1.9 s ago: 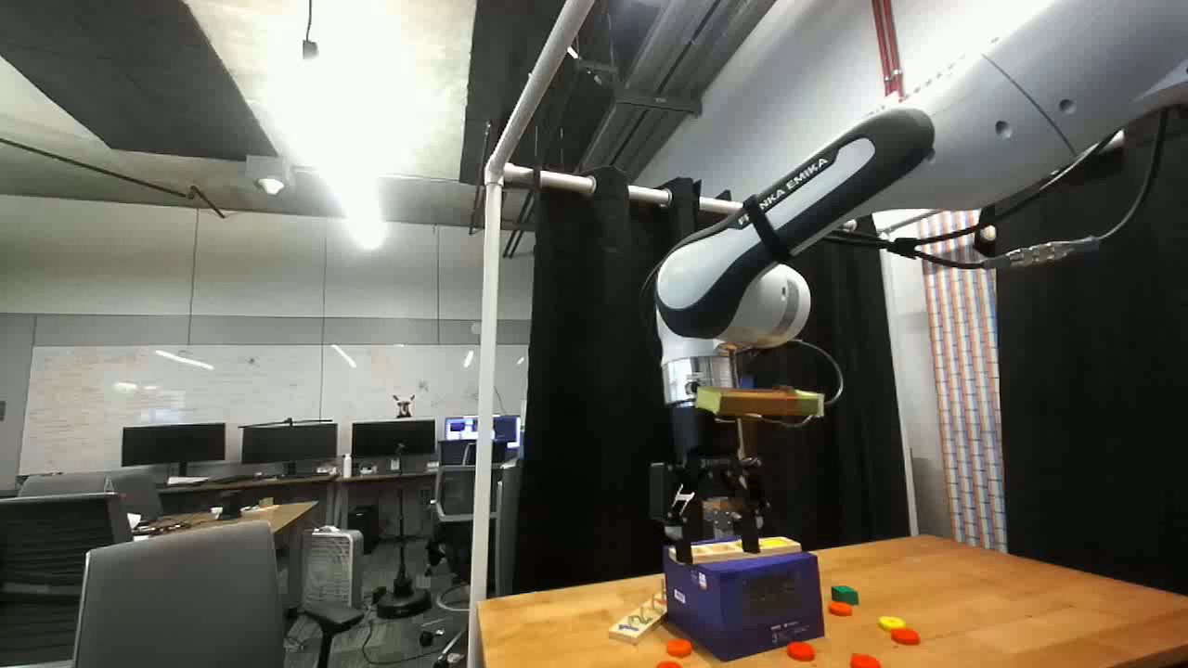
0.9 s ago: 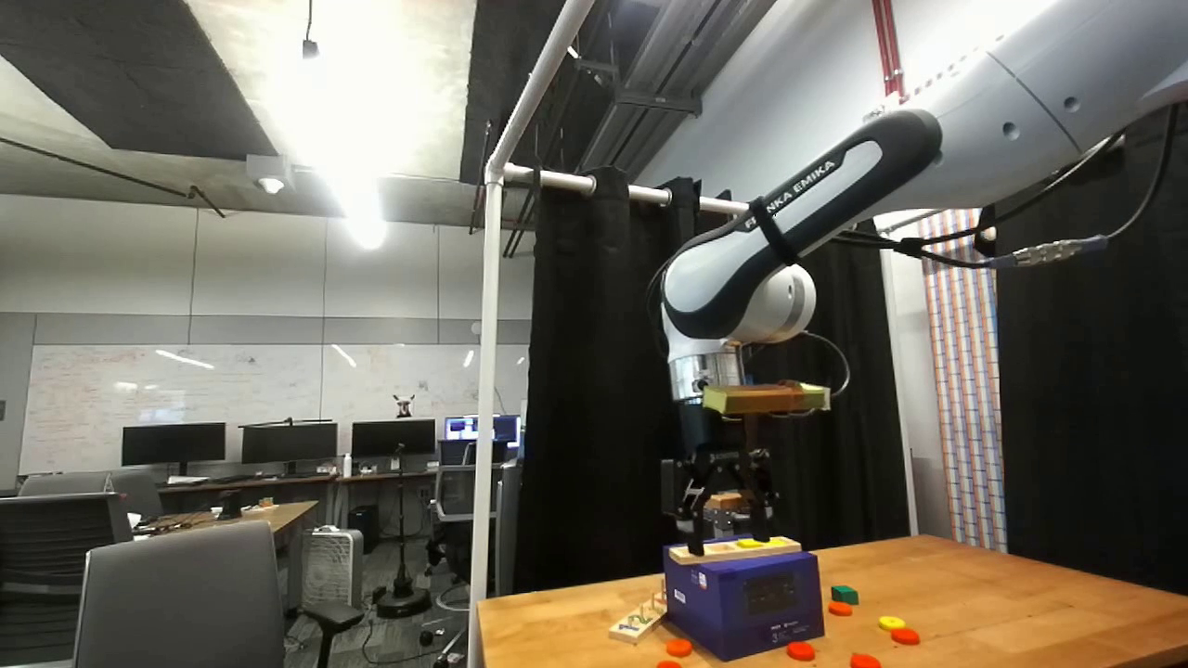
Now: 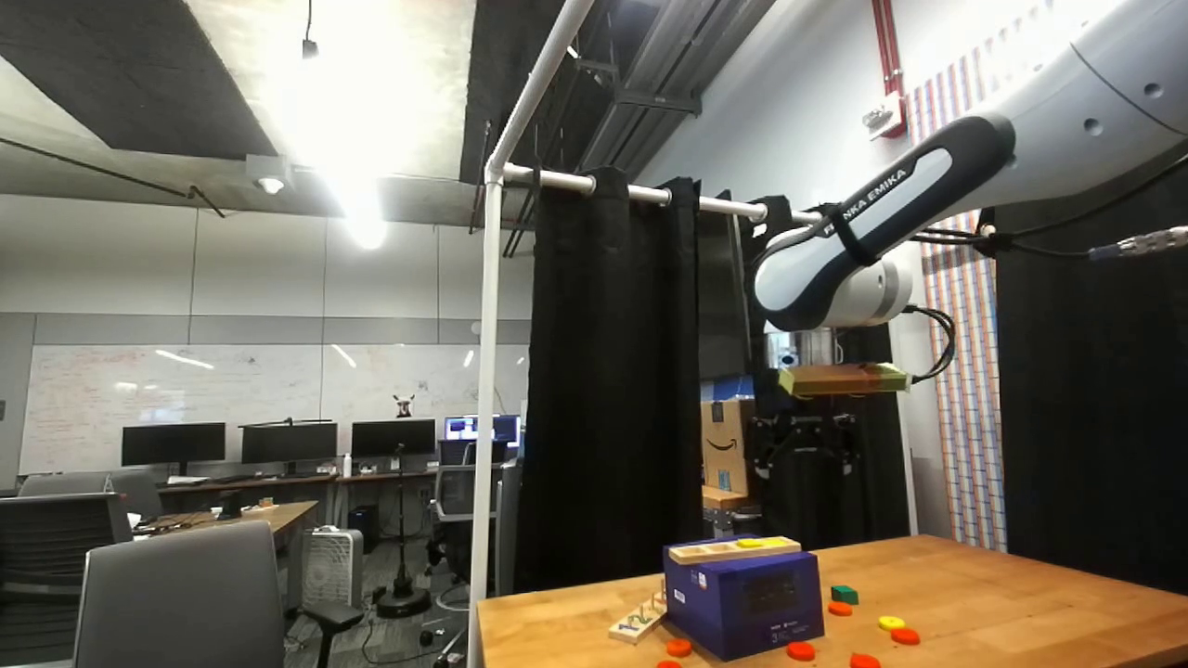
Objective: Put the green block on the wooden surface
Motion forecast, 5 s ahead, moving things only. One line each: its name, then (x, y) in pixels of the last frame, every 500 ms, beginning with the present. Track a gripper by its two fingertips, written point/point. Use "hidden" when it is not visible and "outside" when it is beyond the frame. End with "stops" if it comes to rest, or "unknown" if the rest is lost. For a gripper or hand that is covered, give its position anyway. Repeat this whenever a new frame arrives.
gripper: (835, 490)/(774, 495) (866, 500)/(806, 505) (882, 530)/(824, 534) (894, 528)/(839, 533) (874, 541)/(824, 542) (876, 558)/(830, 560) (873, 567)/(829, 570) (868, 569)/(825, 572) (867, 576)/(824, 578) (865, 587)/(824, 588) (856, 593)/(838, 594)

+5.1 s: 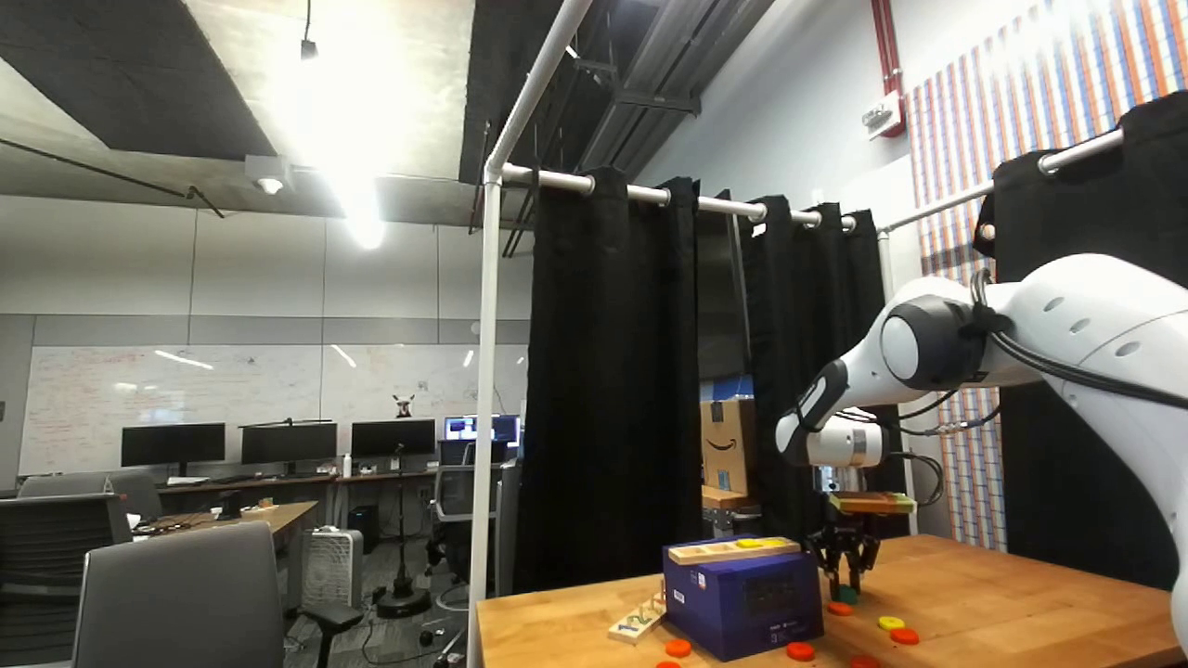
green block: (845, 596) (843, 573) (837, 512) (813, 472) (774, 463) (743, 478) (736, 508) (728, 527) (718, 533) stops
gripper: (856, 593)/(838, 593) (855, 575)/(838, 575) (852, 511)/(834, 510) (828, 470)/(808, 468) (788, 461)/(768, 459) (756, 477)/(736, 475) (751, 505)/(731, 502) (741, 528)/(720, 525) (729, 531)/(709, 528) stops

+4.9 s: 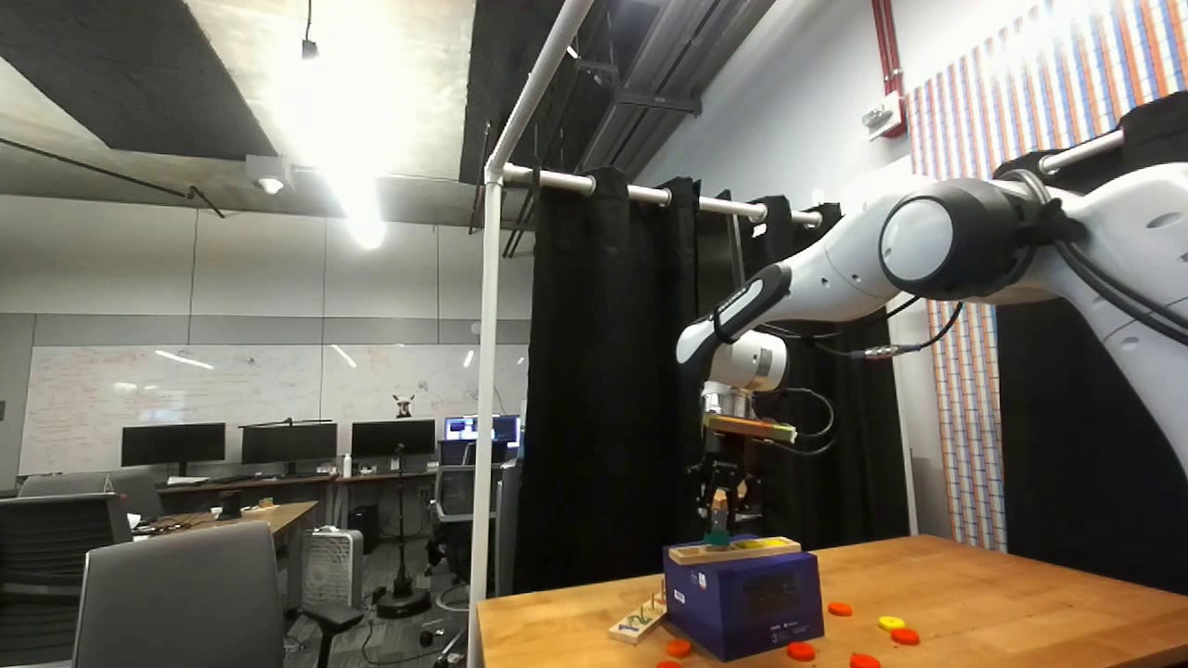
gripper: (731, 536)/(711, 533) (739, 536)/(719, 533) (739, 535)/(719, 533) (738, 536)/(718, 533) (736, 536)/(716, 533) (736, 536)/(716, 534) (745, 537)/(710, 533) (753, 530)/(703, 524) (768, 483)/(716, 477) (837, 463)/(778, 462) (891, 499)/(827, 497)

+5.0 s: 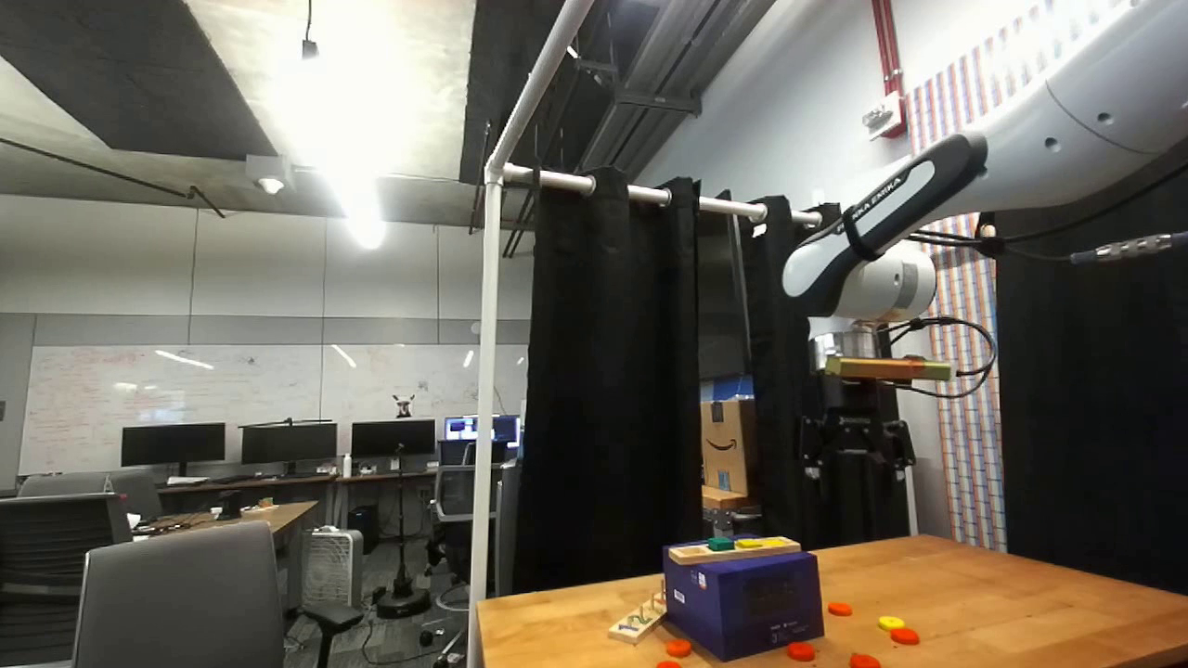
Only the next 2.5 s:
gripper: (891, 499)/(827, 497) (929, 533)/(866, 533) (978, 531)/(914, 537) (992, 516)/(928, 524) stops

